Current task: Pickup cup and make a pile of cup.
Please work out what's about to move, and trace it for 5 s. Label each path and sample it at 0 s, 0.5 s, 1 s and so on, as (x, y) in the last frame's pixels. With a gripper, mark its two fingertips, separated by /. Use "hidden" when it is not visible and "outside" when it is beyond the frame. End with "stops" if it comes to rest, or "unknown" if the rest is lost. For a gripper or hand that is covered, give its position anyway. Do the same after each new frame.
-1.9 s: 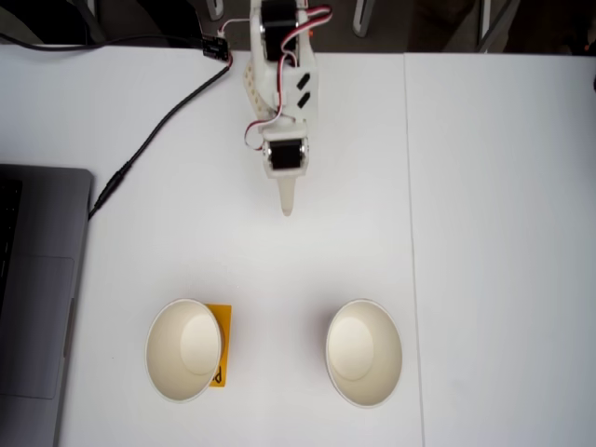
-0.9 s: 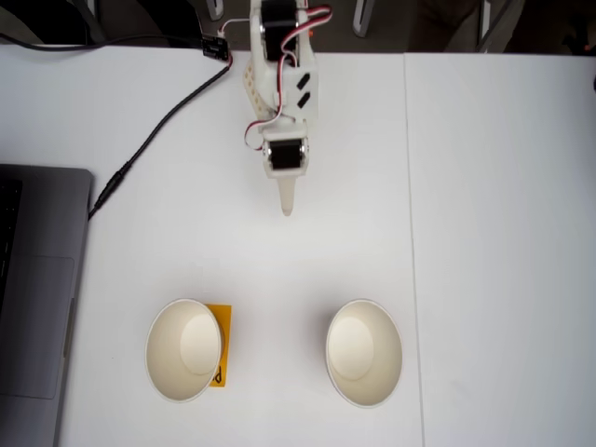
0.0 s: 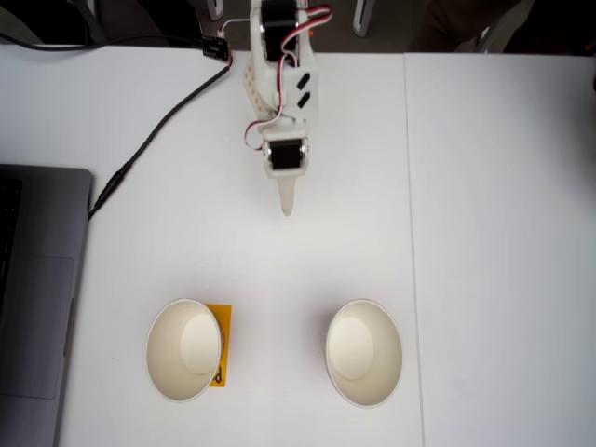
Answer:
white robot gripper: (287, 214)/(287, 211) (287, 214)/(287, 211) (287, 227)/(287, 224) (287, 243)/(287, 240) (255, 275)/(255, 271) (218, 292)/(220, 286) (192, 321)/(197, 305) (185, 346)/(196, 312) (176, 363)/(192, 315) (165, 354)/(184, 305) (174, 343)/(192, 294)

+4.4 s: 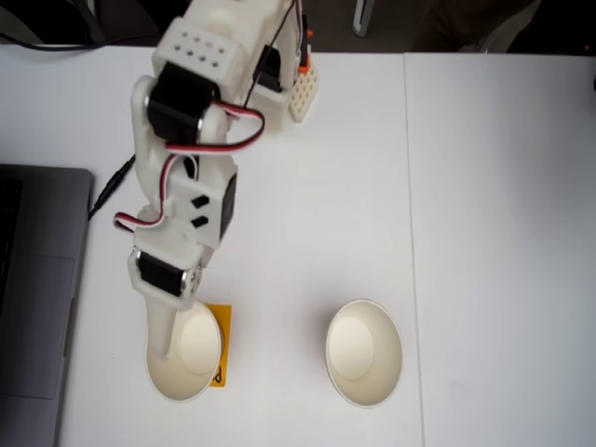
white robot gripper: (163, 357)/(183, 307) (172, 345)/(190, 296) (182, 334)/(198, 286) (186, 330)/(202, 282) (182, 342)/(200, 287) (184, 349)/(202, 290) (188, 344)/(205, 289) (191, 336)/(207, 288) (193, 328)/(209, 287) (199, 312)/(206, 294) (200, 300)/(203, 293)

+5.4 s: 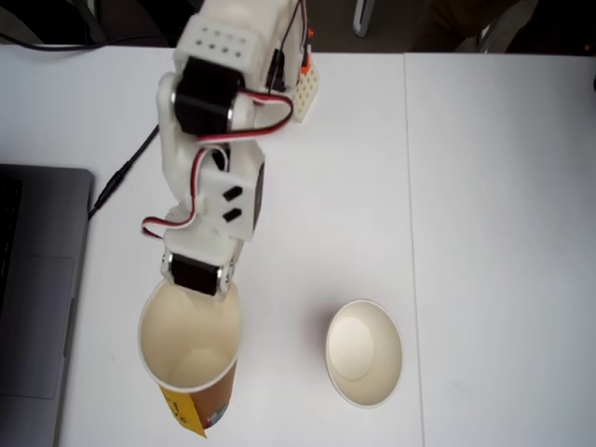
brown paper cup with yellow note: (192, 354) (284, 337) (345, 308) (377, 295) (385, 308) (377, 317) (367, 323) (365, 327) (371, 330) (368, 340) (366, 350)
white robot gripper: (197, 293)/(199, 287) (285, 296)/(285, 289) (335, 274)/(334, 267) (360, 264)/(358, 257) (368, 274)/(365, 267) (363, 279)/(360, 273) (357, 282)/(354, 275) (357, 286)/(355, 279) (363, 290)/(360, 283) (368, 323)/(358, 288) (373, 357)/(355, 293)

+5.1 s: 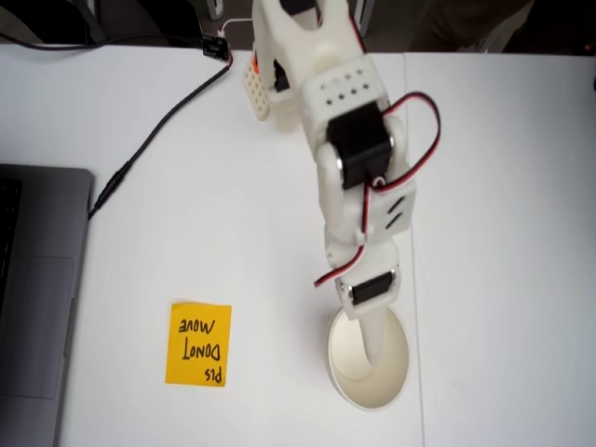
white robot gripper: (374, 363)/(355, 294) (318, 351)/(312, 287) (281, 313)/(281, 253) (273, 267)/(274, 221) (276, 222)/(277, 201) (277, 215)/(277, 196) (277, 207)/(277, 193) (277, 202)/(277, 195) (277, 204)/(277, 199) (279, 204)/(279, 201) (284, 205)/(284, 203)

